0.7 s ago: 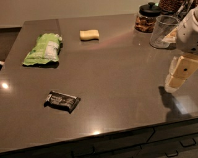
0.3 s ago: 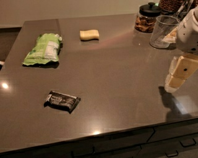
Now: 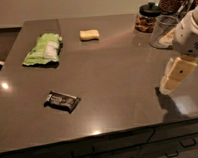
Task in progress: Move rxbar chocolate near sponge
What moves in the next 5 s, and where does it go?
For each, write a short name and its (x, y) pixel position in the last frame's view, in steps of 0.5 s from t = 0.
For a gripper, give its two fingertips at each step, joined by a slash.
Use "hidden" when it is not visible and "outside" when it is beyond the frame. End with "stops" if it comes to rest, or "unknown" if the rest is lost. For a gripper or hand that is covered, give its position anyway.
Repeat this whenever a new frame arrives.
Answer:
black rxbar chocolate bar: (62, 102) (62, 102) (62, 102) (62, 102) (62, 102) (62, 102) (62, 102) (62, 102) (62, 102) (64, 98) (68, 88)
robot gripper: (163, 92)/(160, 42) (145, 99)/(148, 50) (129, 101)/(137, 54) (115, 99)/(126, 55) (101, 102)/(115, 59) (84, 109)/(103, 65) (66, 117)/(87, 73) (52, 120)/(74, 78) (45, 117)/(65, 81) (51, 102)/(58, 88) (57, 90)/(61, 83)

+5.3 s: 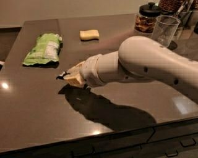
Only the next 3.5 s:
black rxbar chocolate bar: (74, 77) (85, 61) (92, 52) (101, 44) (104, 42) (103, 41) (102, 43) (102, 44)
robot gripper: (64, 78)/(67, 72) (76, 61)/(79, 56) (84, 50)/(87, 46) (94, 43)/(97, 39) (97, 41)/(100, 37) (96, 40)/(99, 36) (92, 43)/(100, 34) (89, 46)/(101, 32)

